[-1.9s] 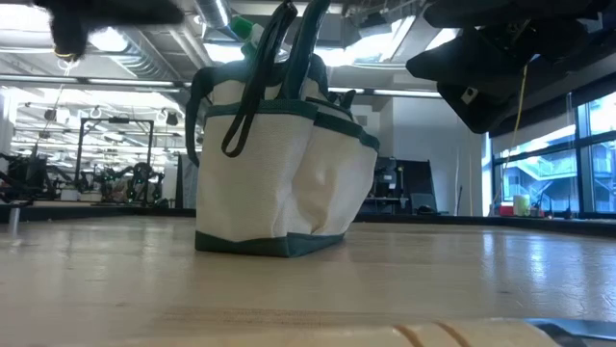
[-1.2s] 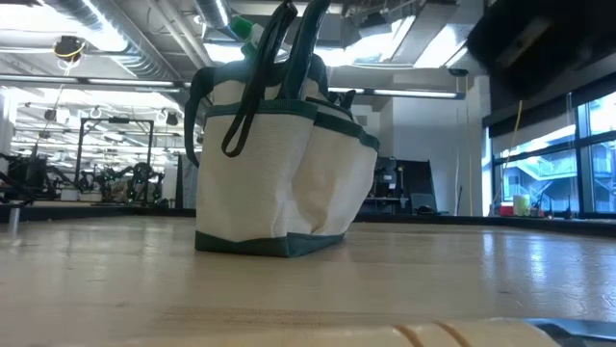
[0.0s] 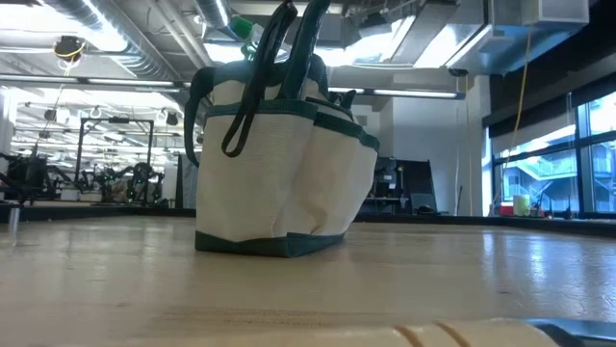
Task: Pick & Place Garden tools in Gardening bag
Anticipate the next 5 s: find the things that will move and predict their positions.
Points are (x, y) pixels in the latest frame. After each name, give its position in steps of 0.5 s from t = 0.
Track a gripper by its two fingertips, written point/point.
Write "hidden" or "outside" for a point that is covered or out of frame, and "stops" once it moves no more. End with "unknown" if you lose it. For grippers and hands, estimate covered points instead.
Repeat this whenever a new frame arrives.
robot's right gripper: outside outside outside outside outside/(535, 51) outside/(467, 116) outside/(426, 152) (472, 153)/(334, 158) (595, 78)/(367, 132) outside/(342, 191) outside/(400, 303)

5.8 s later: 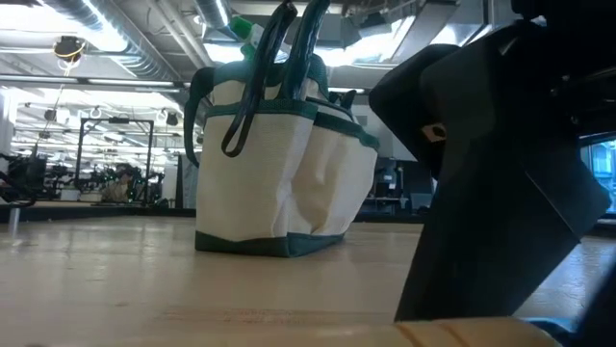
wooden-handled garden tool: (500, 335) (377, 264) (326, 107) (332, 16) (332, 19) (332, 21) (310, 11) (286, 4) (279, 1) hidden hidden
robot's left gripper: outside outside outside outside outside outside outside/(213, 6) (237, 19)/(221, 32) (239, 29)/(224, 40) (234, 59)/(230, 61) (228, 63)/(225, 65)
robot's right gripper: outside (369, 340)/(351, 315) (339, 72)/(334, 80) (325, 31)/(324, 41) (332, 49)/(331, 57) (330, 22)/(331, 33) (323, 4)/(324, 16) outside/(316, 9) outside/(311, 4) outside outside

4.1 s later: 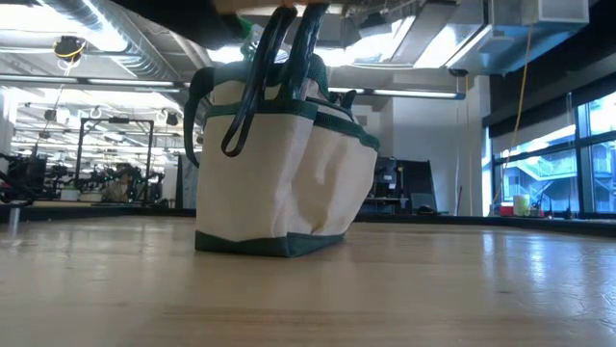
robot's left gripper: (238, 38)/(226, 48) (233, 59)/(230, 61) (227, 64)/(224, 65) (203, 51)/(200, 52) outside outside outside outside outside outside outside

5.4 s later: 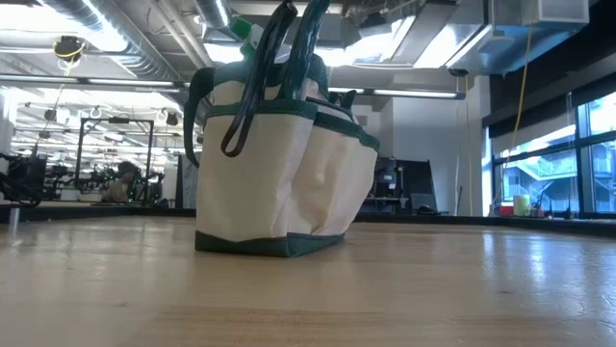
wooden-handled garden tool: hidden hidden hidden hidden hidden hidden hidden hidden hidden (342, 19) (350, 45)
robot's right gripper: outside outside outside outside outside outside outside outside outside outside/(351, 9) (322, 29)/(331, 36)

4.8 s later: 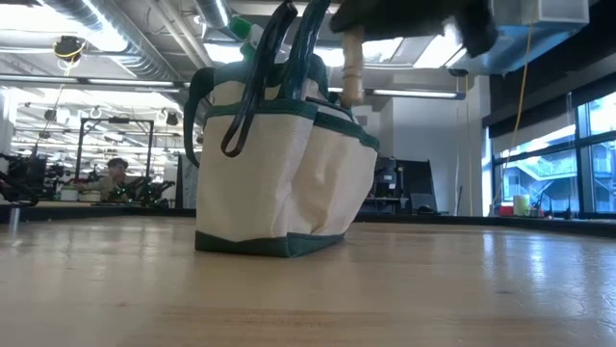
wooden-handled garden tool: (352, 39) (346, 56) (364, 42) (368, 64) (349, 70) (337, 72) (340, 79) (340, 74) (339, 77) (329, 81) (317, 89)
green-trimmed canvas gardening bag: (283, 159) (286, 160) (284, 159) (283, 159) (281, 159) (279, 159) (277, 159) (277, 159) (277, 159) (274, 159) (266, 158)
robot's right gripper: (338, 27)/(347, 35) (326, 50)/(335, 54) (354, 31)/(362, 35) (356, 69)/(364, 71) (325, 80)/(333, 82) (318, 66)/(326, 67) (332, 86)/(340, 88) (323, 59)/(332, 61) (334, 76)/(343, 78) (322, 80)/(330, 82) (299, 73)/(306, 75)

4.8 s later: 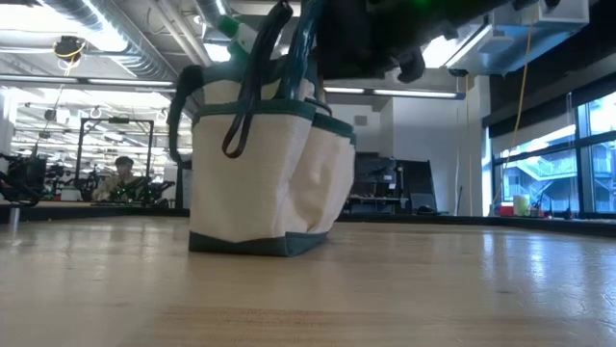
wooden-handled garden tool: (317, 81) (317, 101) (321, 113) (324, 114) (326, 115) (330, 116) (338, 118) (345, 121) (344, 126) (337, 137) (336, 146)
green-trimmed canvas gardening bag: (269, 158) (263, 158) (264, 158) (264, 158) (264, 158) (265, 158) (275, 159) (289, 160) (287, 160) (280, 160) (280, 160)
robot's right gripper: (302, 74)/(309, 76) (303, 98)/(310, 100) (310, 115)/(317, 117) (299, 109)/(326, 118) (327, 89)/(358, 93) (337, 71)/(361, 76) (342, 74)/(343, 75) (353, 86)/(353, 86) (349, 88)/(349, 88) (341, 103)/(341, 103) (347, 111)/(348, 111)

